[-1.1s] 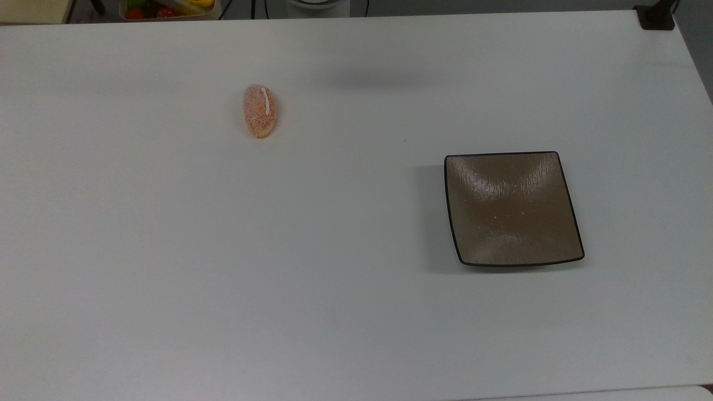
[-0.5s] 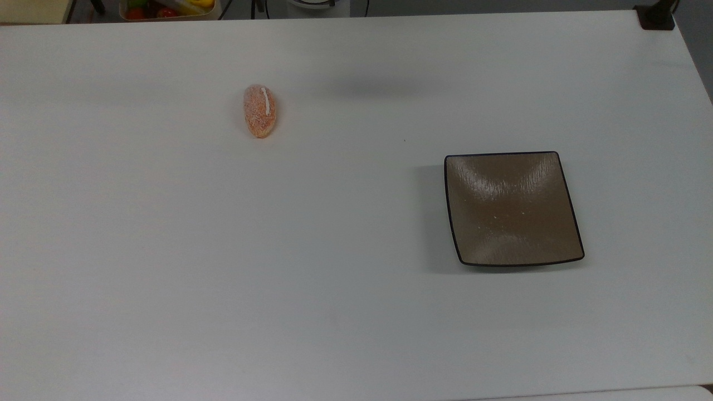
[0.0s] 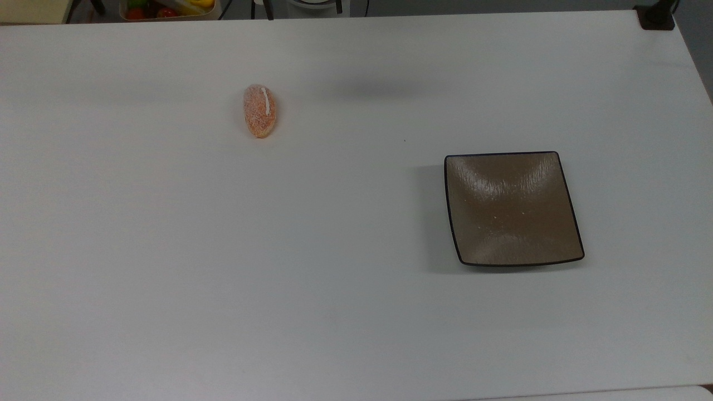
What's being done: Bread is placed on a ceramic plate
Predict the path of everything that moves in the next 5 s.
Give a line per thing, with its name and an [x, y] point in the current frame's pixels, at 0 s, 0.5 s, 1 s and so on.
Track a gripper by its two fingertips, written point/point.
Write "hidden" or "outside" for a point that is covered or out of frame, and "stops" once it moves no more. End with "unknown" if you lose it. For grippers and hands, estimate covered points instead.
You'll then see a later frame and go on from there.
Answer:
oval bread roll: [260, 111] [260, 111] [260, 111] [260, 111] [260, 111] [260, 111] [260, 111] [257, 111] [245, 102] [267, 85] [360, 112]
black two-finger gripper: [271, 19]/[340, 12] [268, 39]/[331, 32] [253, 62]/[310, 57] [244, 74]/[297, 71] [239, 96]/[290, 94] [239, 107]/[287, 104] [240, 109]/[280, 107] [244, 106]/[269, 104] [235, 94]/[257, 94] [255, 74]/[281, 74] [345, 102]/[372, 97]

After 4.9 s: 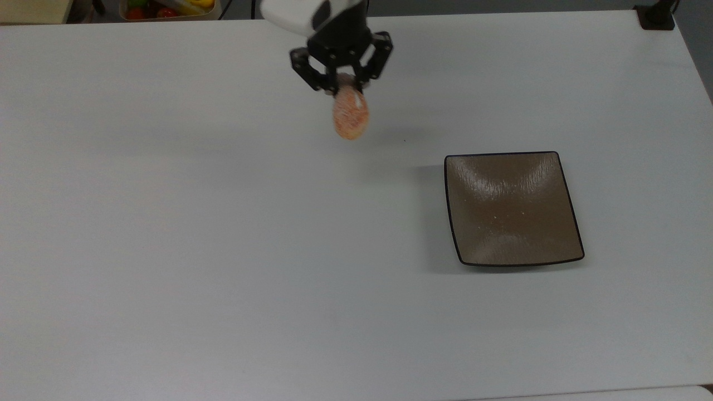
oval bread roll: [350, 107] [440, 147] [495, 186] [511, 203] stops
black two-finger gripper: [335, 97]/[362, 92] [424, 142]/[451, 134] [480, 182]/[505, 173] [494, 201]/[522, 190] [490, 202]/[528, 188] [484, 190]/[539, 173] [436, 127]/[505, 112] [337, 24]/[412, 19] outside outside [276, 11]/[346, 7]

